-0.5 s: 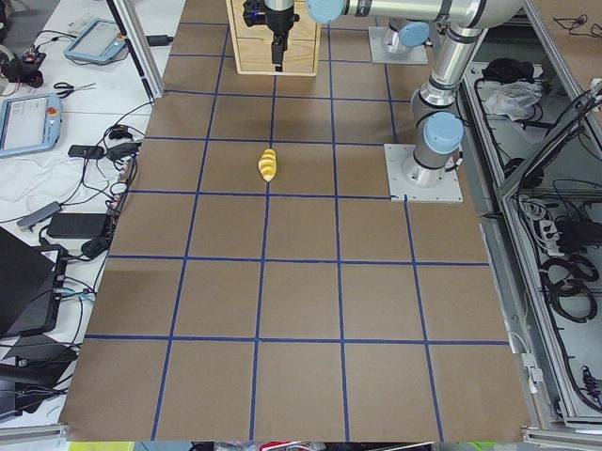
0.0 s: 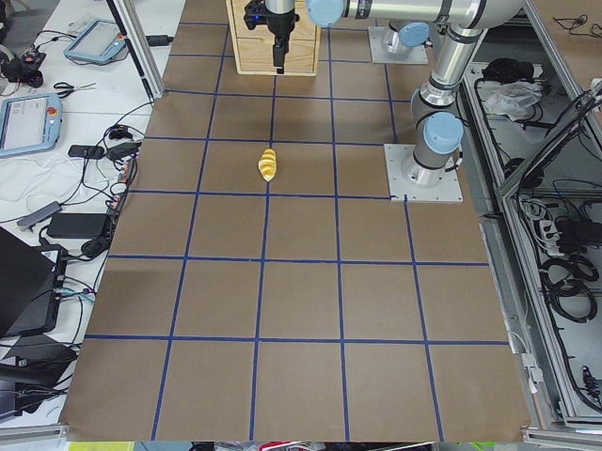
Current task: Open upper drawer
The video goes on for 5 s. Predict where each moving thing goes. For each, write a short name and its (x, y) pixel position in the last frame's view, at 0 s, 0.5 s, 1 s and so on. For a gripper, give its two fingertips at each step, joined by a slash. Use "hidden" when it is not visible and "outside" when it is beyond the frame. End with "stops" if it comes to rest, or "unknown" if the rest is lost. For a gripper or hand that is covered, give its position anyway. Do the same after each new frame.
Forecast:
wooden drawer with black handle: (274, 8) (274, 8) (274, 8) (274, 8) (274, 8) (274, 8) (274, 8) (274, 10) (273, 14) (273, 21) (273, 28)
black gripper: (280, 73)/(280, 67) (277, 71)/(277, 64) (275, 69)/(275, 62) (272, 66)/(272, 60) (274, 57)/(274, 51) (276, 47)/(276, 42) (277, 43)/(277, 37) (275, 46)/(275, 40) (271, 51)/(271, 45) (266, 58)/(266, 52) (263, 67)/(263, 60)

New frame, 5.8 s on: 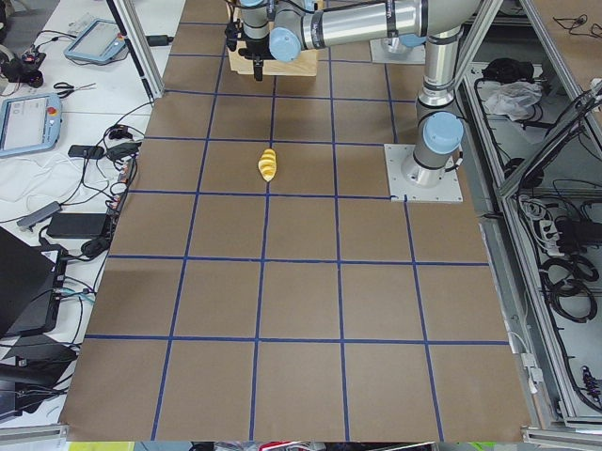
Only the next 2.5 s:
black gripper: (259, 81)/(259, 74) (266, 81)/(266, 75) (274, 81)/(274, 75) (281, 82)/(281, 75) (277, 83)/(277, 76) (274, 84)/(274, 77)

